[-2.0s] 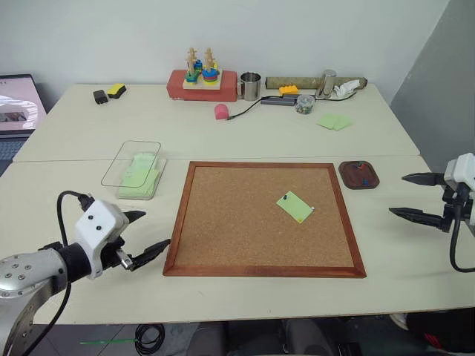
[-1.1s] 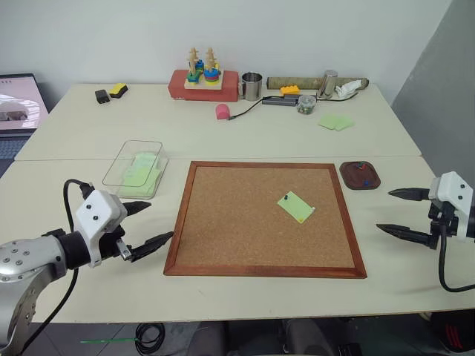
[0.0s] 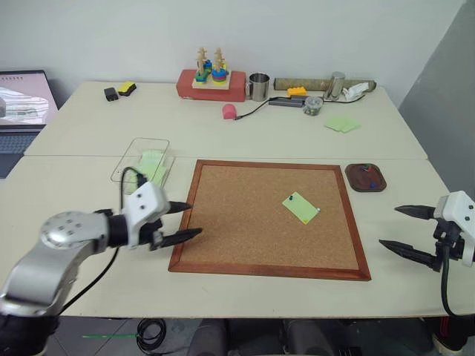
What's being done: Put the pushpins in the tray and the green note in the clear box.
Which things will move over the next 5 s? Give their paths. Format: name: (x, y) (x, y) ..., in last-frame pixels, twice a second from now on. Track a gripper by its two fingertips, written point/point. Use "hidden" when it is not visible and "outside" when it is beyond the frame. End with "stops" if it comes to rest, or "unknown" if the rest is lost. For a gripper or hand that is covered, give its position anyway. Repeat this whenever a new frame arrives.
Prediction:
blue pushpin: (291, 198) (288, 197) (289, 198) (289, 198) (289, 198) (290, 198) (290, 196) (292, 194) (293, 194) (293, 185) hidden
left gripper: (203, 230)/(193, 206) (249, 213)/(246, 208) (258, 220)/(256, 217) stops
right gripper: (379, 240)/(394, 208) (345, 224)/(359, 193) (294, 201)/(310, 177) (284, 203)/(298, 182) (287, 200)/(289, 195) (287, 199)/(289, 196) (288, 197)/(289, 194) (290, 196)/(292, 193) (291, 195)/(292, 192) (291, 186)/(292, 183) (347, 170)/(348, 168)

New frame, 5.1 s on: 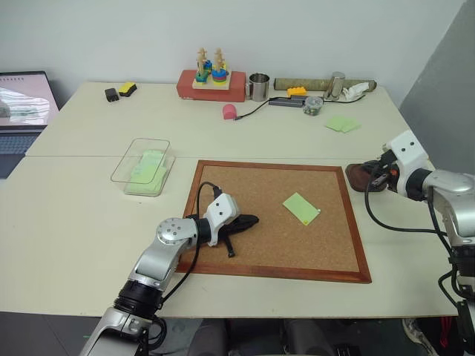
white pushpin: (319, 211) (320, 211) (320, 211) hidden hidden (318, 211) (318, 211) (317, 209) (321, 200) (328, 192) hidden
right gripper: (361, 167)/(362, 165) (364, 178)/(366, 175) (354, 175)/(365, 166) (330, 196)/(348, 179) (311, 210)/(328, 193) (311, 211)/(324, 199) (314, 211)/(316, 208) (314, 209)/(316, 206) (319, 200)/(321, 197) (334, 188)/(336, 186) (364, 171)/(368, 169)

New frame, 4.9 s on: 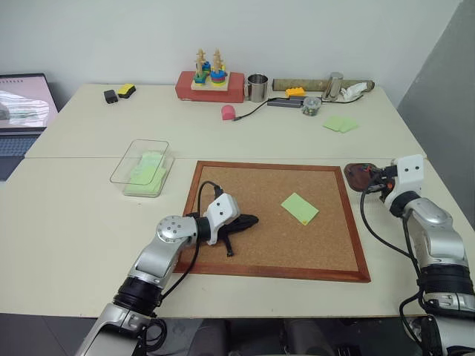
green paper note: (300, 209) (300, 209) (300, 209) (300, 209) (300, 209) (299, 209) (297, 201) (292, 180) (286, 159) (276, 163) (272, 162)
yellow pushpin: (304, 222) (304, 222) (304, 222) (304, 222) (304, 222) (303, 221) (302, 214) (297, 196) (292, 178) (284, 183) (280, 180)
left gripper: (259, 220)/(258, 218) (259, 220)/(258, 218) (258, 220)/(257, 218) (259, 220)/(258, 218) (259, 220)/(257, 218) (259, 220)/(257, 218) (258, 218)/(255, 214) (255, 212)/(248, 205) (274, 185)/(275, 182) (282, 158)/(284, 154) (279, 158)/(280, 155)
right gripper: (364, 171)/(367, 169) (360, 168)/(373, 166) (323, 201)/(338, 183) (296, 225)/(309, 208) (297, 224)/(305, 212) (299, 221)/(302, 218) (298, 215)/(300, 211) (294, 197)/(295, 193) (289, 179)/(290, 175) (280, 184)/(281, 180) (276, 181)/(278, 177)

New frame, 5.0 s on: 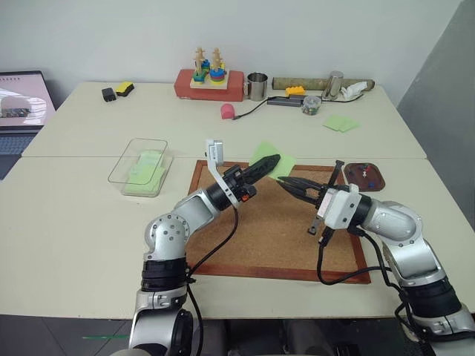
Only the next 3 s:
green paper note: (272, 162) (267, 163) (267, 161) (267, 163) (267, 162) (211, 155) (119, 144)
left gripper: (279, 158)/(280, 155) (274, 159)/(275, 157) (275, 156)/(276, 155) (276, 158)/(277, 157) (276, 157)/(277, 156) (218, 151)/(219, 149) (125, 141)/(124, 139)
right gripper: (276, 181)/(278, 177) (288, 178)/(290, 174) (348, 169)/(350, 165) (358, 176)/(361, 173) (360, 172)/(367, 168) (329, 169)/(338, 157) (277, 164)/(284, 143)

